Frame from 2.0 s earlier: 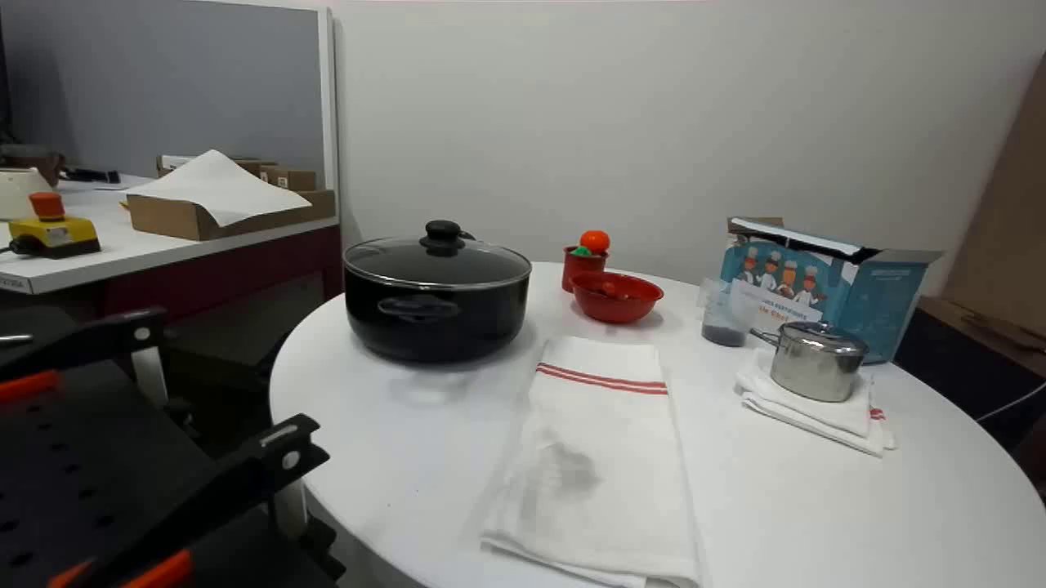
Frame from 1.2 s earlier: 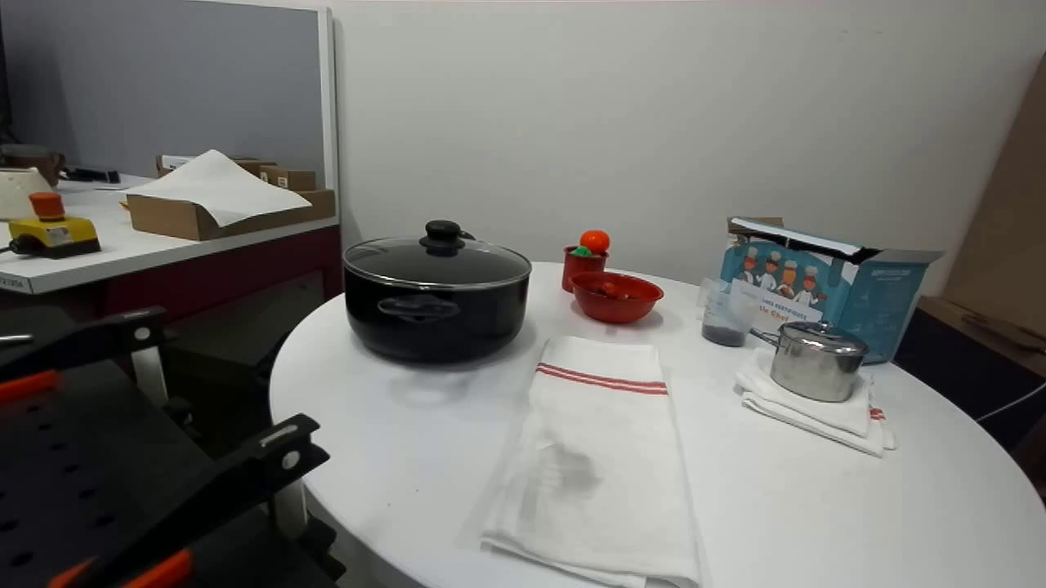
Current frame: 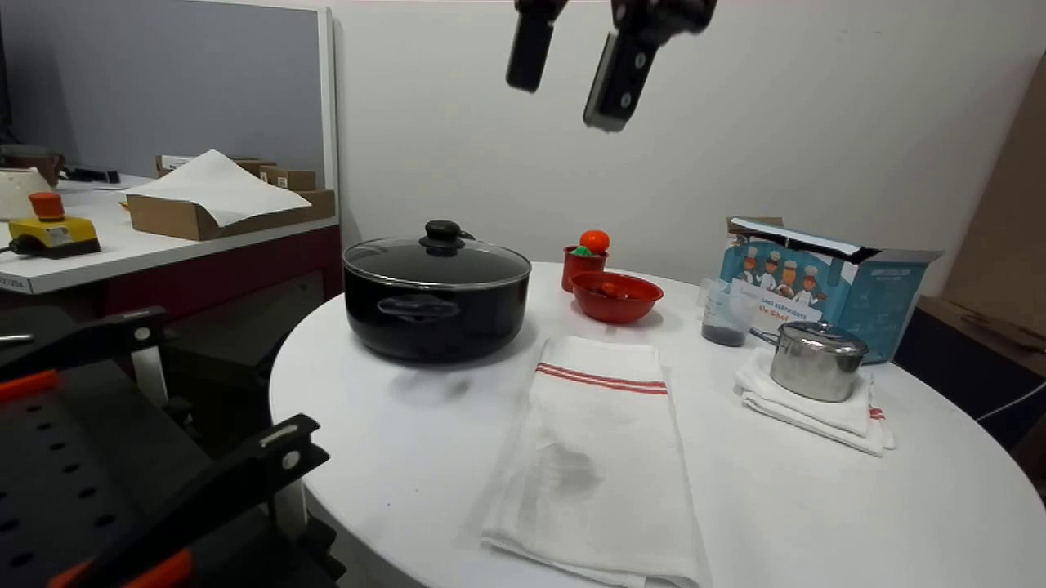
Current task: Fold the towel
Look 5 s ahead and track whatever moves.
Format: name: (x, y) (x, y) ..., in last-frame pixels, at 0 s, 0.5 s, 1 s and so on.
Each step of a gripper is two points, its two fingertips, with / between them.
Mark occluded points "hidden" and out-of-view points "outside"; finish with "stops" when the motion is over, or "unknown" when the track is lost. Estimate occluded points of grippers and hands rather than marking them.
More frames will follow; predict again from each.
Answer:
white towel with red stripes: (597, 464) (597, 464) (597, 464) (597, 464) (597, 464) (597, 464) (597, 464) (597, 464) (598, 464) (590, 451) (567, 428)
gripper: (604, 129)/(526, 95) (603, 305)/(531, 245) (674, 429)/(584, 342) (692, 500)/(599, 406) (704, 509)/(619, 420) outside/(646, 479) outside/(648, 495) outside/(634, 512) outside/(638, 540) (638, 537)/(634, 532) (586, 491)/(581, 481)

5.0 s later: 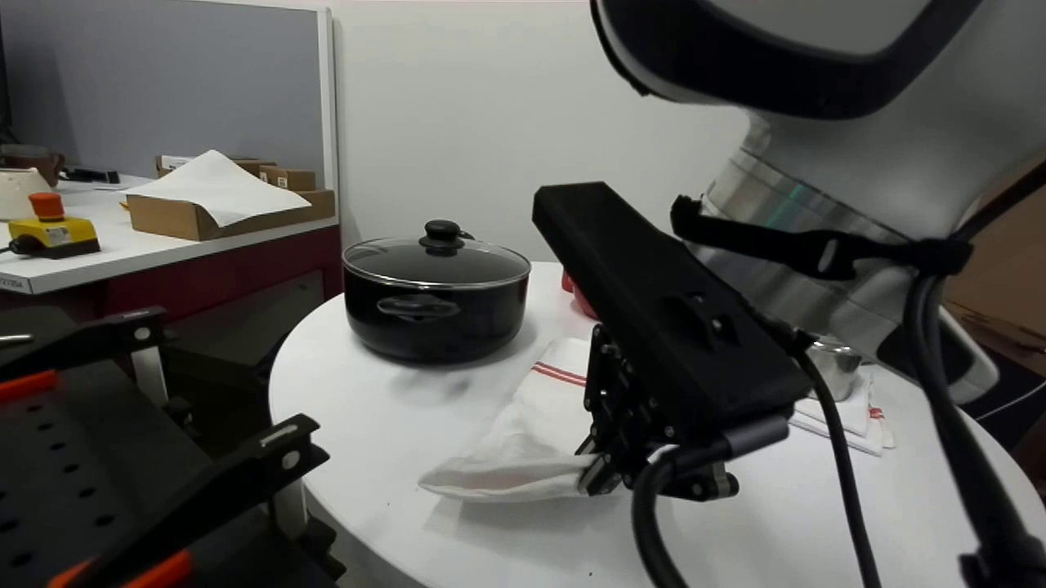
white towel with red stripes: (567, 428) (584, 392) (601, 357) (616, 323) (618, 323) (620, 322) (623, 331) (630, 356) (633, 363) stops
gripper: (586, 491)/(581, 481) (565, 400)/(560, 391) (595, 313)/(591, 306) (657, 274)/(653, 267) (632, 282)/(630, 276) (628, 242)/(627, 237) (635, 281)/(634, 277) (649, 326)/(648, 321) (656, 330)/(649, 303) (630, 295)/(611, 257) (617, 219)/(575, 188)

